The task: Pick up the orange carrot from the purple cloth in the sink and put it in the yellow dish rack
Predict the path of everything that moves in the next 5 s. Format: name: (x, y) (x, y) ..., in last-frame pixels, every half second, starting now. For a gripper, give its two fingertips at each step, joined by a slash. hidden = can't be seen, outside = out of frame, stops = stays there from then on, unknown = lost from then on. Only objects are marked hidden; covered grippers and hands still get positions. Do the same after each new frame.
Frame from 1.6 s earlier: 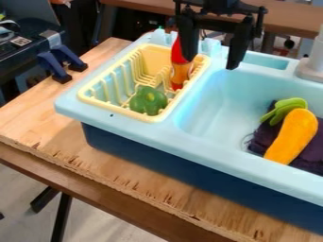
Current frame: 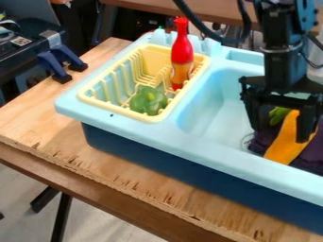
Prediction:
orange plush carrot: (291, 132) (288, 134) (284, 135) (265, 100) (234, 43) (160, 17) (123, 21) (120, 49) (119, 66) (121, 63) (133, 75)
black robot gripper: (257, 130)/(302, 142) (262, 142)/(303, 153) (262, 152)/(293, 161) (246, 117)/(273, 125) (218, 59)/(246, 66) (147, 31)/(173, 38) (110, 35)/(134, 40) (108, 62)/(131, 66) (107, 76)/(128, 81) (110, 74)/(131, 78) (120, 79)/(147, 82)

